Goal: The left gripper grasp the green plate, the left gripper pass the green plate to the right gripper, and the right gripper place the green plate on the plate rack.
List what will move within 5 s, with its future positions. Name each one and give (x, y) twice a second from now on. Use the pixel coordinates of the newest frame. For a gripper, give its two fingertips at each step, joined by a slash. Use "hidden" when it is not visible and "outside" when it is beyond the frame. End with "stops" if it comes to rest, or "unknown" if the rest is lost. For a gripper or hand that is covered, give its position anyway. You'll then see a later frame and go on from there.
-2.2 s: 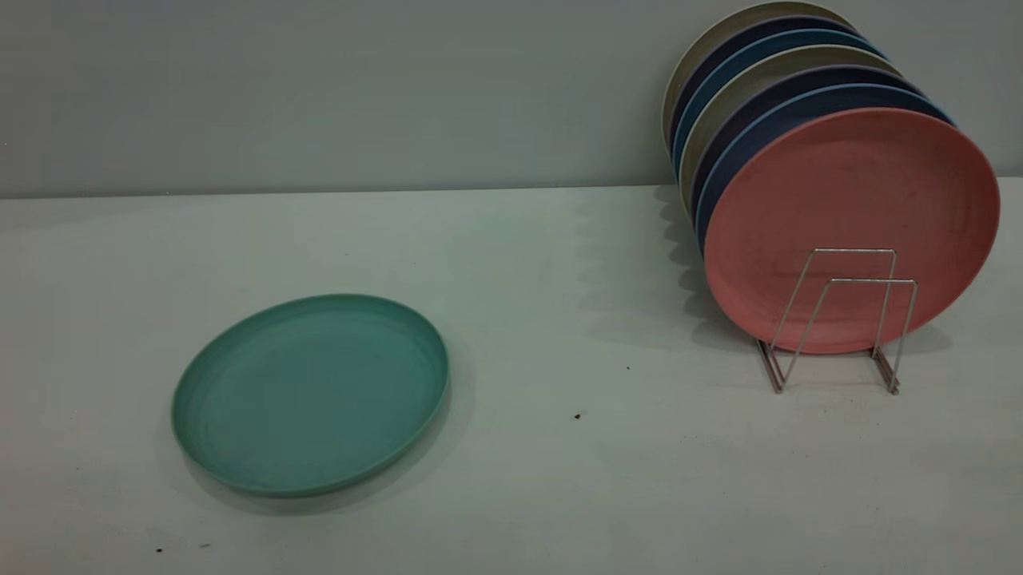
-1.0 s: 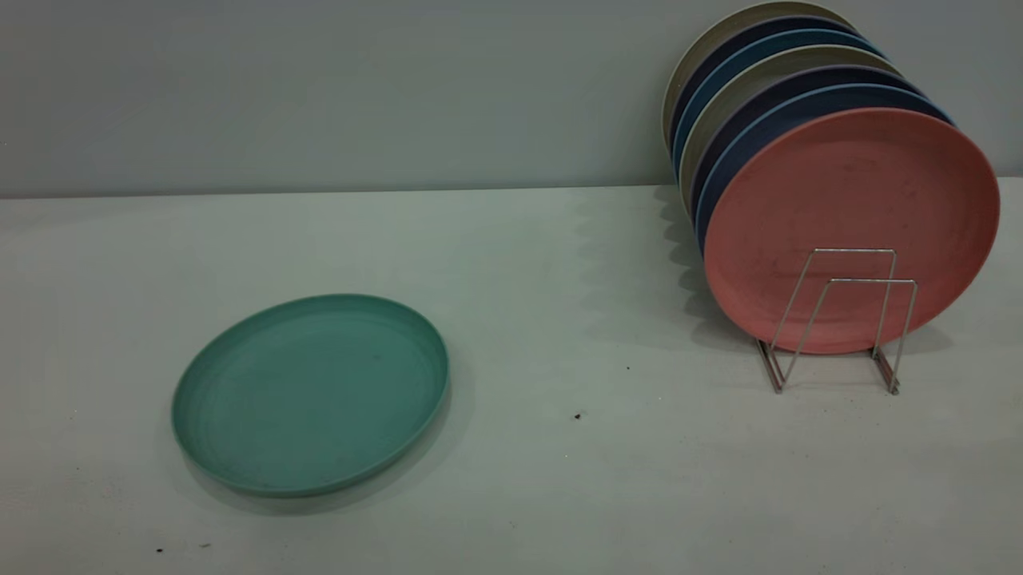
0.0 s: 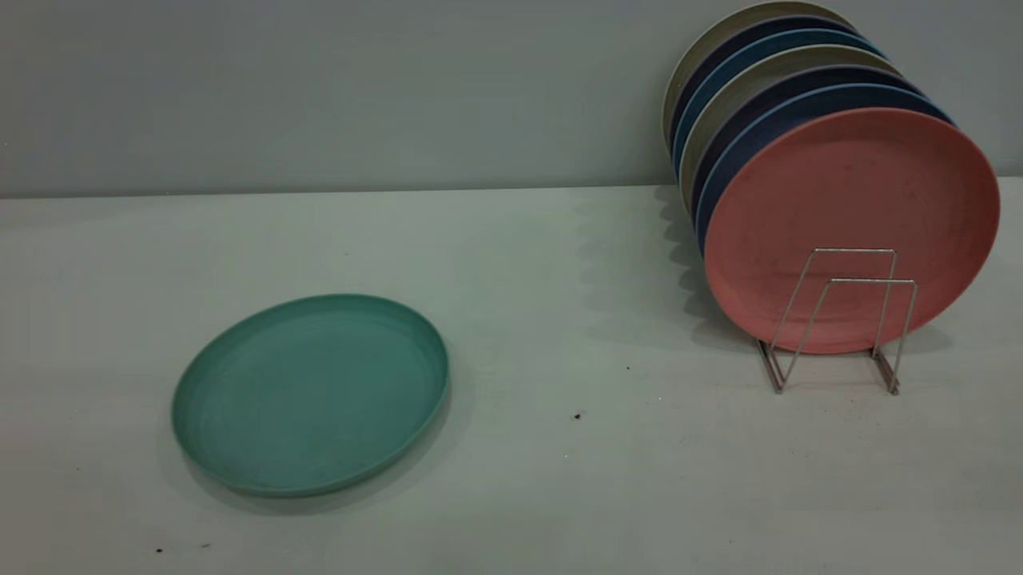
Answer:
green plate: (312, 395) (312, 395) (312, 395) (312, 395) (312, 395) (318, 399) (344, 351) (411, 248) (523, 270) (577, 280) (629, 270)
robot's left gripper: outside outside/(15, 276) (113, 371)/(173, 343) (129, 451)/(182, 418) (177, 463)/(222, 429) (201, 447)/(213, 439) (214, 364)/(216, 363) (291, 237)/(292, 236) (393, 252)/(394, 251) (436, 263)/(437, 263) (473, 254)/(474, 254)
robot's right gripper: outside outside outside outside outside outside outside (891, 88)/(930, 103) (773, 230)/(804, 242) (741, 270)/(768, 285) (743, 270)/(768, 284)

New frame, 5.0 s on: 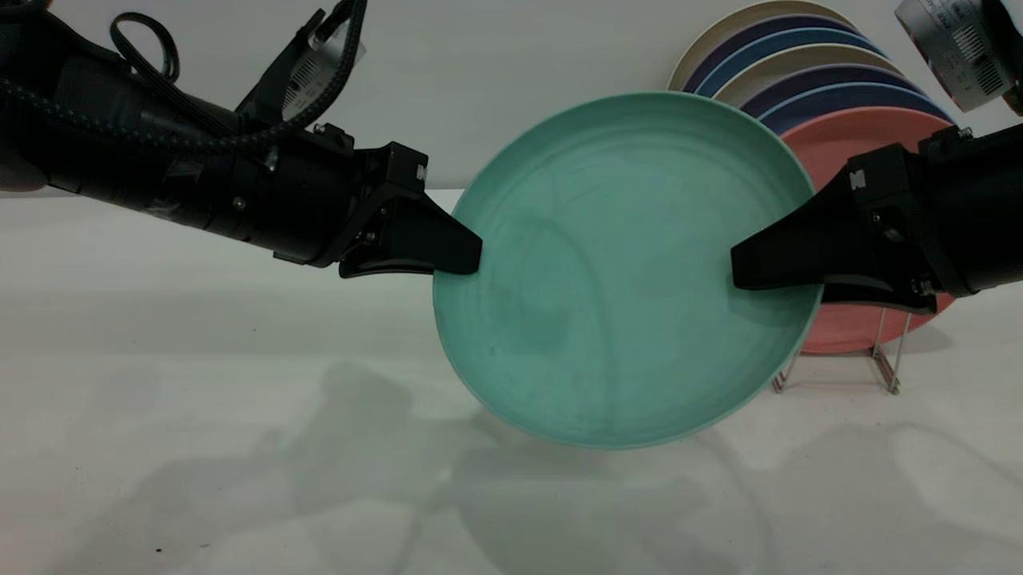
green plate: (628, 270) (645, 270) (654, 283) (660, 291) (707, 326) (768, 300) (846, 199) (907, 119) (900, 139) (891, 183) (879, 227)
robot's left gripper: (472, 254)/(473, 254) (485, 248)/(487, 247) (490, 253)/(521, 234) (430, 350)/(463, 350) (247, 422)/(289, 432) (139, 407)/(198, 418) stops
robot's right gripper: (743, 270)/(769, 284) (765, 279)/(770, 282) (773, 285)/(778, 288) (772, 286)/(777, 289) (777, 287)/(781, 287) (924, 227)/(925, 220) (1007, 49)/(1007, 41) outside (964, 40)/(964, 32) (942, 94)/(941, 86) (923, 140)/(922, 108)

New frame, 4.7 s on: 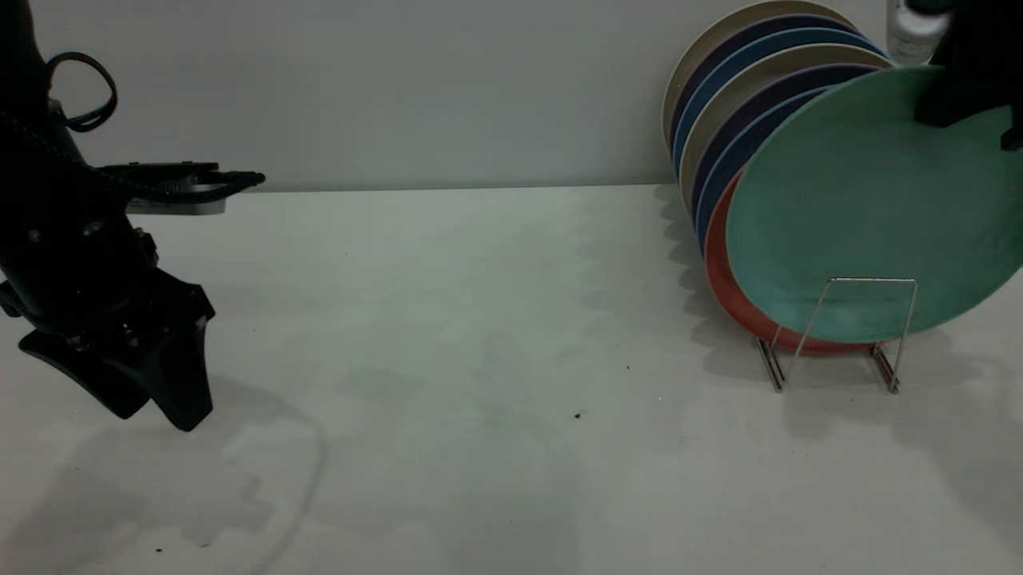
green plate: (886, 204) (874, 243) (870, 253) stops
robot's left gripper: (141, 402)/(200, 413) (143, 399)/(202, 410) (145, 393)/(207, 401) (145, 388)/(208, 395) outside/(49, 324) outside outside outside outside outside outside
robot's right gripper: (932, 114)/(932, 102) (915, 148)/(916, 112) (907, 172)/(930, 120) (919, 46)/(991, 28) (1008, 121)/outside outside outside outside outside stops

